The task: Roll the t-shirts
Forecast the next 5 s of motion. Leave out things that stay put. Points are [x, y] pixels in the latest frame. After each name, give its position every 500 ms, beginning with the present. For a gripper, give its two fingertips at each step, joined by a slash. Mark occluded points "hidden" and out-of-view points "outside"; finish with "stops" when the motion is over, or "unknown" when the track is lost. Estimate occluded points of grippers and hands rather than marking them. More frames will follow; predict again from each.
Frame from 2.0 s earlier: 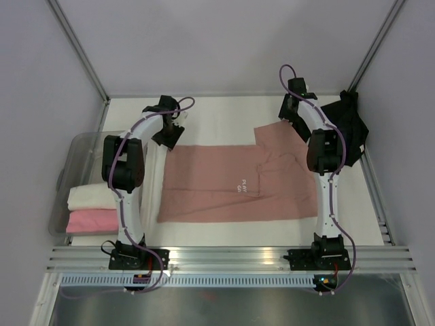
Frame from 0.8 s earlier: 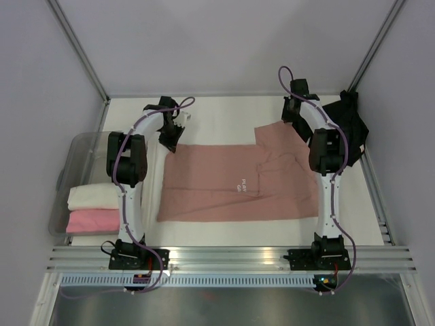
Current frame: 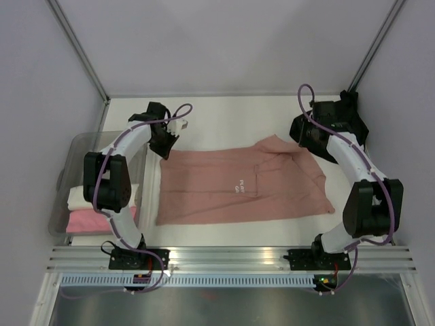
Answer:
dusty pink t-shirt: [243, 184] [243, 191] [243, 195] stops
robot's left gripper: [167, 158]/[167, 158] [166, 167]/[166, 167] [158, 180]/[164, 190] [166, 168]/[170, 176] [170, 177]/[172, 184] [170, 181]/[170, 183] [166, 180]/[166, 180] [162, 185]/[162, 185] [163, 194]/[163, 194] stops
robot's right gripper: [301, 144]/[301, 144] [312, 167]/[312, 167] [310, 193]/[310, 193] [309, 192]/[309, 192] [309, 192]/[309, 192] [309, 192]/[309, 192] [310, 192]/[310, 192] [312, 190]/[312, 190] [306, 191]/[317, 196] [279, 176]/[288, 176] [274, 181]/[282, 182]

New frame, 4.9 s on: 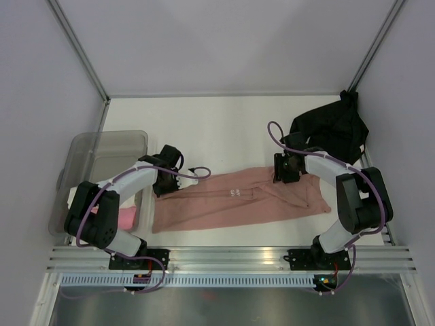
robot's right gripper: [274, 181]/[283, 182] [277, 182]/[277, 182] [271, 191]/[271, 191] [265, 204]/[265, 204] [256, 209]/[266, 208] [299, 183]/[304, 185] [300, 195]/[306, 199] [305, 199]/[305, 199] [309, 197]/[309, 197] [313, 197]/[313, 197] [309, 192]/[319, 199]

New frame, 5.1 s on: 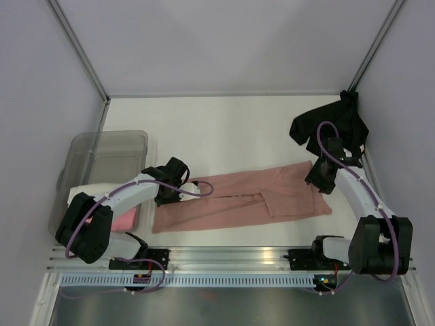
dusty pink t-shirt: [242, 198] [242, 198] [242, 198] [242, 198] [241, 200] [241, 200] [240, 199] [238, 193] [236, 191] [235, 190] [225, 184]
robot's left gripper: [162, 199]/[162, 199] [162, 198]/[162, 198] [162, 198]/[162, 198] [161, 199]/[161, 199] [159, 200]/[159, 200] [165, 178]/[167, 190] [165, 189]/[167, 193] [158, 186]/[161, 189] [159, 184]/[162, 188] [159, 184]/[163, 187] [162, 196]/[165, 200]
robot's right gripper: [308, 184]/[318, 190] [258, 206]/[267, 204] [265, 210]/[271, 209] [272, 211]/[272, 211] [269, 215]/[269, 215] [254, 185]/[266, 185] [296, 177]/[296, 177] [302, 165]/[302, 165] [305, 158]/[305, 158] [305, 192]/[305, 192] [292, 164]/[292, 164]

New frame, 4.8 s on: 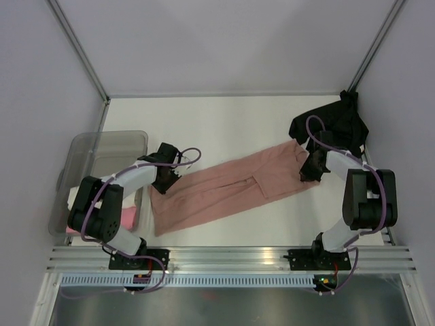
dusty pink t-shirt: [232, 187] [218, 181] [218, 174] [218, 174] [219, 173] [221, 169] [223, 165] [224, 164] [224, 164] [228, 164] [234, 165]
robot's left gripper: [160, 189]/[164, 192] [165, 208]/[168, 213] [176, 217]/[178, 223] [168, 216]/[171, 223] [167, 216]/[170, 224] [174, 218]/[176, 225] [179, 214]/[178, 225] stops
robot's right gripper: [301, 180]/[301, 180] [275, 140]/[275, 140] [257, 119]/[257, 119] [266, 117]/[271, 120] [261, 120]/[261, 120] [254, 104]/[257, 108] [276, 120]/[283, 124] [248, 210]/[255, 211] [236, 221]/[237, 221] [249, 220]/[249, 220] [261, 221]/[261, 221]

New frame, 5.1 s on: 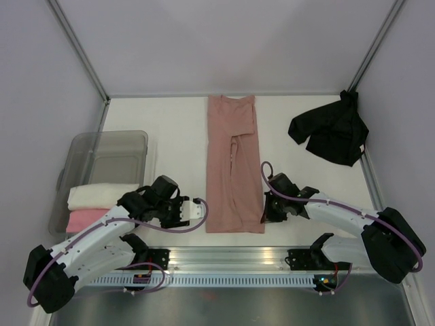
robot's left gripper: [180, 212]/[180, 224] [190, 216]/[188, 229] [204, 224]/[199, 237] [212, 224]/[207, 235] [211, 229]/[211, 230] [211, 229]/[211, 229] [208, 218]/[208, 218] [205, 212]/[205, 212] [207, 206]/[207, 206] stops
robot's right gripper: [261, 221]/[261, 221] [254, 184]/[265, 181] [262, 214]/[265, 200] [266, 234]/[262, 221] [260, 231]/[260, 230] [259, 230]/[259, 230] [256, 220]/[256, 220] [255, 211]/[255, 211] [256, 204]/[256, 204] [257, 182]/[258, 181] [240, 205]/[240, 205]

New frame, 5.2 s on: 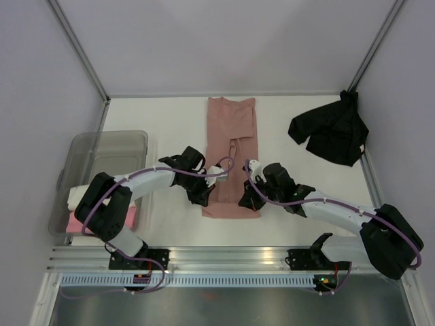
robot's left gripper: [207, 205]/[207, 205] [202, 195]/[206, 201] [211, 200]/[212, 210] [215, 204]/[214, 214] [218, 213]/[215, 223] [215, 208]/[213, 218] [220, 208]/[217, 218] [217, 210]/[215, 219] [214, 211]/[214, 211] [213, 205]/[213, 205] [212, 207]/[212, 207]
robot's right gripper: [239, 204]/[239, 204] [247, 207]/[247, 207] [249, 205]/[249, 205] [249, 204]/[249, 204] [249, 204]/[249, 204] [250, 205]/[250, 205] [250, 205]/[250, 205] [250, 205]/[250, 205] [252, 188]/[256, 184] [262, 214]/[264, 202] [254, 218]/[254, 205]

